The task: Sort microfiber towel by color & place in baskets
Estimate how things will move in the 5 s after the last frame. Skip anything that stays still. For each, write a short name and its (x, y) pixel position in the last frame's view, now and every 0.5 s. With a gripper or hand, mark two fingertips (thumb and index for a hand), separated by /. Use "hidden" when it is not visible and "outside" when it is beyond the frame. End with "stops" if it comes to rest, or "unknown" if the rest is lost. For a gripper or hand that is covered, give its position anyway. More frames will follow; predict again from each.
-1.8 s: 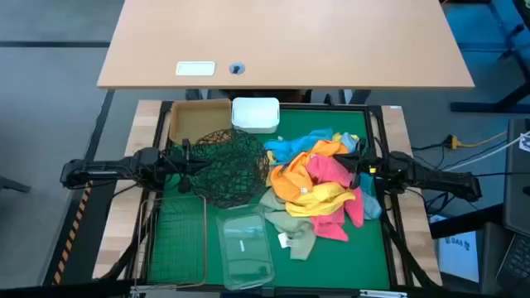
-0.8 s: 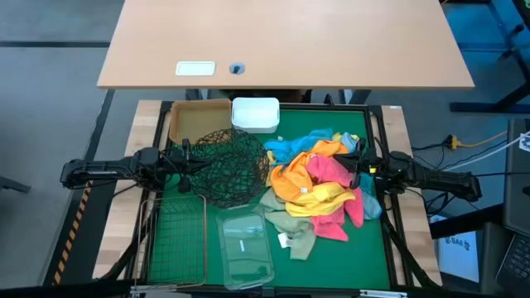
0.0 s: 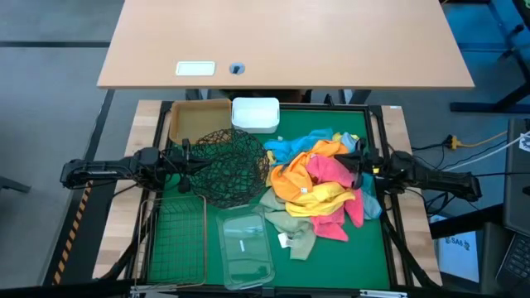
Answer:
pink towel: (336, 179) (338, 179) (337, 179) (337, 179) (337, 179) (335, 171) (330, 154) (307, 128) (274, 99) (260, 92) (259, 97)
robot's left gripper: (212, 163)/(212, 163) (212, 163)/(212, 163) (212, 163)/(212, 163) (212, 163)/(212, 163) (212, 163)/(212, 163) (208, 157)/(208, 157) (205, 151)/(205, 151) stops
robot's right gripper: (335, 156)/(335, 156) (342, 154)/(343, 146) (332, 162)/(333, 152) (326, 164)/(328, 154) (326, 167)/(327, 163) (329, 155)/(329, 155) (337, 138)/(337, 138) (305, 105)/(305, 105) (269, 72)/(269, 72) (253, 59)/(253, 59) (247, 67)/(247, 67)

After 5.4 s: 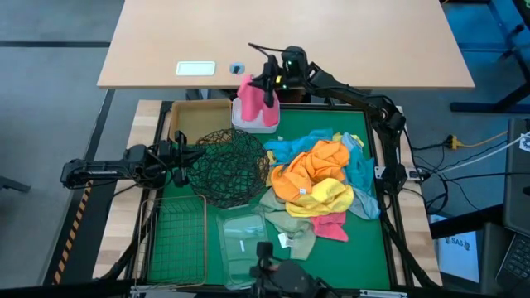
pink towel: (258, 101) (260, 107) (259, 100) (260, 105) (260, 110) stops
robot's right gripper: (250, 84)/(250, 84) (258, 97)/(258, 96) (258, 77)/(258, 77) (254, 101)/(254, 101) (253, 107)/(253, 105) (255, 107)/(257, 100) (277, 108)/(280, 100) (301, 147)/(302, 139) (303, 182)/(300, 171) (304, 185)/(302, 175) (303, 181)/(303, 180)

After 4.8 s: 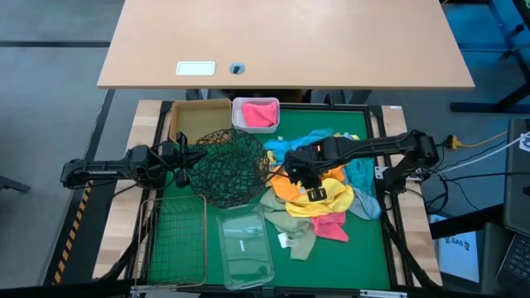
orange towel with white tag: (291, 180) (290, 178) (285, 157) (284, 144) (283, 145) (285, 146) (286, 147) (286, 146) (280, 136) (256, 117) (221, 101)
bystander's hand: outside outside (449, 5)/(440, 6) (457, 22)/(447, 22) (468, 52)/(457, 51) outside outside outside outside outside outside
robot's left gripper: (207, 153)/(207, 153) (205, 149)/(205, 153) (203, 143)/(204, 150) (225, 137)/(226, 144) (258, 137)/(260, 145) (276, 137)/(279, 151) (284, 134)/(288, 145) (285, 138)/(286, 138) (277, 124)/(277, 125) (244, 89)/(245, 90) (205, 74)/(206, 75)
robot's right gripper: (304, 184)/(303, 177) (294, 173)/(294, 173) (282, 138)/(282, 138) (277, 127)/(277, 127) (277, 127)/(277, 127) (276, 132)/(276, 131) (276, 133)/(276, 132) (278, 138)/(278, 132) (302, 145)/(302, 134) (311, 154)/(310, 143) (311, 165)/(310, 154)

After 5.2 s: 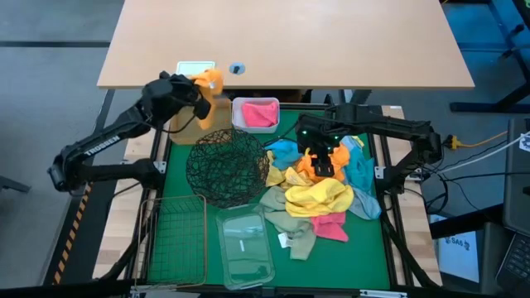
orange towel with white tag: (206, 94) (199, 113) (205, 120) stops
orange towel: (324, 162) (324, 162) (324, 162) (324, 163) (323, 164) (323, 164) (323, 164) (322, 164) (320, 167) (318, 168) (313, 166)
robot's left gripper: (200, 81)/(201, 82) (193, 94)/(193, 94) (208, 109)/(209, 109) (203, 107)/(205, 109) (193, 111)/(198, 115) (191, 103)/(196, 106) (205, 105)/(209, 107) (228, 120)/(230, 124) (236, 126)/(238, 131) (239, 134)/(241, 139) (245, 138)/(246, 144)
robot's right gripper: (312, 166)/(312, 156) (312, 166)/(311, 156) (312, 166)/(311, 156) (313, 166)/(312, 156) (317, 162)/(316, 151) (318, 161)/(317, 150) (321, 162)/(320, 151) (323, 164)/(323, 154) (318, 161)/(319, 151) (317, 166)/(317, 159) (314, 161)/(314, 161)

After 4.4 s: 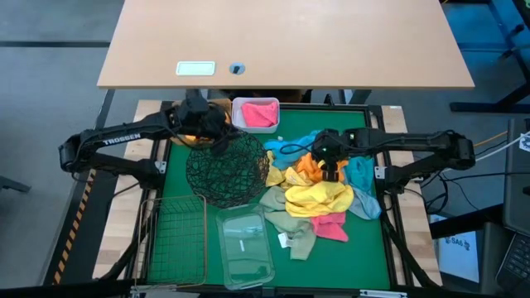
orange towel: (319, 168) (314, 166) (308, 164) (302, 160) (295, 157) (291, 154) (288, 150) (269, 130) (237, 105) (209, 94) (206, 109)
darker orange towel: (327, 165) (325, 163) (323, 161) (322, 161) (322, 160) (321, 160) (321, 160) (317, 161) (315, 161) stops
robot's left gripper: (239, 132)/(240, 137) (244, 137)/(245, 143) (250, 138)/(250, 145) (264, 133)/(265, 147) (282, 138)/(282, 152) (285, 143)/(285, 150) (284, 140)/(284, 141) (262, 115)/(262, 115) (225, 83)/(225, 83) (203, 76)/(203, 76) (192, 98)/(192, 98)
robot's right gripper: (318, 165)/(319, 156) (316, 163)/(316, 162) (303, 147)/(303, 147) (292, 138)/(292, 137) (287, 134)/(287, 134) (287, 134)/(287, 133) (289, 131)/(291, 120) (309, 128)/(312, 114) (316, 159)/(315, 148) (310, 164)/(309, 152) (309, 165)/(309, 154)

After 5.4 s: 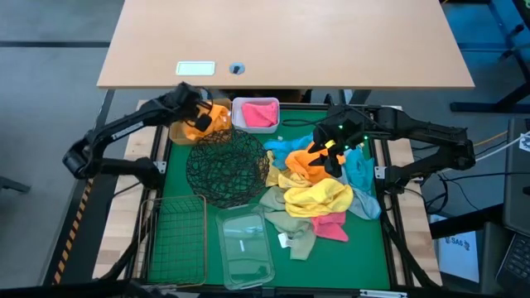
yellow towel: (319, 198) (319, 198) (319, 198) (319, 198) (317, 198) (315, 199) (312, 201) (308, 203) (300, 206) (295, 207) (295, 209)
robot's left gripper: (197, 111)/(198, 111) (201, 122)/(201, 122) (201, 116)/(205, 119) (202, 107)/(207, 111) (238, 117)/(240, 122) (260, 149)/(261, 156) (274, 182)/(273, 190) (278, 195)/(277, 203) (285, 195)/(283, 203) (287, 195)/(285, 204) (293, 190)/(291, 205)
robot's right gripper: (309, 165)/(309, 154) (309, 165)/(309, 154) (309, 165)/(309, 154) (310, 168)/(310, 156) (318, 200)/(316, 187) (326, 199)/(325, 186) (321, 201)/(320, 191) (313, 200)/(313, 198) (303, 200)/(303, 199) (296, 199)/(295, 199) (288, 199)/(288, 199)

